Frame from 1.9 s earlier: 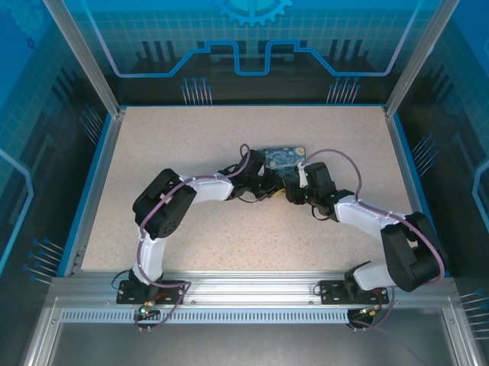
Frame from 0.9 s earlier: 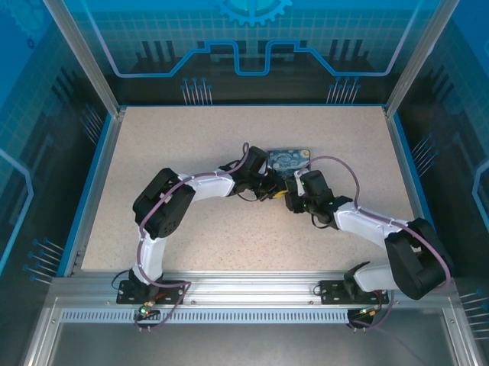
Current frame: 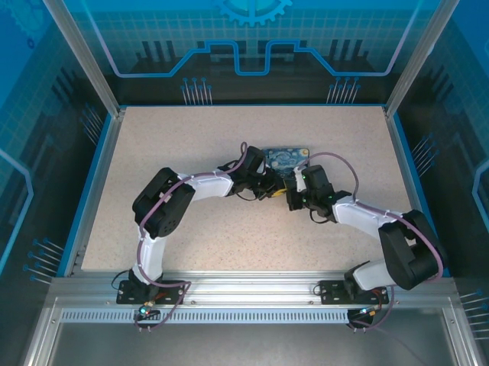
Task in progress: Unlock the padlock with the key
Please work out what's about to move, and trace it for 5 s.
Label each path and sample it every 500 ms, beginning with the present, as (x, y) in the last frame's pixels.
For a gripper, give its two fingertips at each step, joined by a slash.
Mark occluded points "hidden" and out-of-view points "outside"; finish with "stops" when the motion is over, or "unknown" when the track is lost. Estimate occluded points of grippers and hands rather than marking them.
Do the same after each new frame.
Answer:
small blue padlock: hidden hidden hidden (289, 194) (291, 191) (289, 184) stops
robot's left gripper: (284, 192)/(285, 190) (284, 191)/(286, 190) (282, 194)/(287, 190) (273, 204)/(284, 197) (267, 206)/(282, 196) (264, 184)/(279, 173) (256, 154)/(273, 144) (254, 158)/(271, 147) (254, 158)/(271, 147) (247, 156)/(268, 149) (251, 161)/(274, 161)
robot's right gripper: (288, 195)/(289, 195) (284, 193)/(289, 193) (290, 185)/(301, 187) (288, 189)/(298, 193) (288, 173)/(299, 178) (293, 181)/(302, 185) (293, 185)/(299, 188) (287, 186)/(294, 188) (286, 184)/(290, 185) (287, 185)/(288, 185) (290, 185)/(291, 186)

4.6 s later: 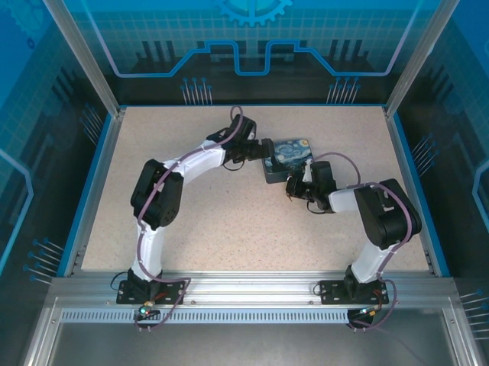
Starry Night tin box: (288, 160) (289, 161) (289, 161) (289, 160) (291, 159) (297, 161) (301, 164) stops
small blue padlock: (290, 184) (291, 185) (290, 184) (292, 182) (301, 179) (306, 182) (307, 186) (312, 184) (322, 184) (322, 187) (281, 203)
small metal keys on ring: (290, 196) (290, 197) (287, 192) (286, 187) (294, 182) (299, 185) (299, 189) (304, 188) (314, 188) (315, 191) (276, 211)
robot's left gripper: (248, 156)/(270, 151) (251, 161)/(274, 162) (253, 163)/(275, 163) (256, 164)/(274, 163) (260, 166)/(277, 165) (259, 167)/(279, 166) (262, 169)/(284, 169) (267, 168)/(287, 169) (271, 168)/(290, 169) (267, 168)/(290, 169) (242, 161)/(267, 158)
robot's right gripper: (287, 185)/(289, 186) (290, 185)/(291, 186) (287, 184)/(288, 185) (287, 182)/(287, 184) (300, 175)/(300, 177) (303, 176)/(304, 178) (303, 185)/(304, 186) (308, 183)/(309, 184) (320, 180)/(321, 181) (322, 183)/(323, 185) (278, 206)/(279, 207)

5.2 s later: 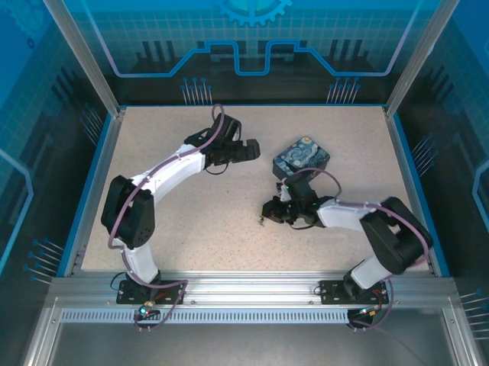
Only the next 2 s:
small blue padlock: (266, 213) (254, 208) stops
small metal keys on ring: (261, 221) (249, 217) stops
robot's left gripper: (229, 157)/(254, 152) (206, 164)/(230, 157) (172, 165)/(198, 157) (147, 173)/(175, 168) (154, 179)/(180, 176)
robot's right gripper: (262, 213)/(263, 214) (263, 194)/(278, 202) (310, 164)/(334, 174) (333, 172)/(360, 176) (322, 174)/(348, 174)

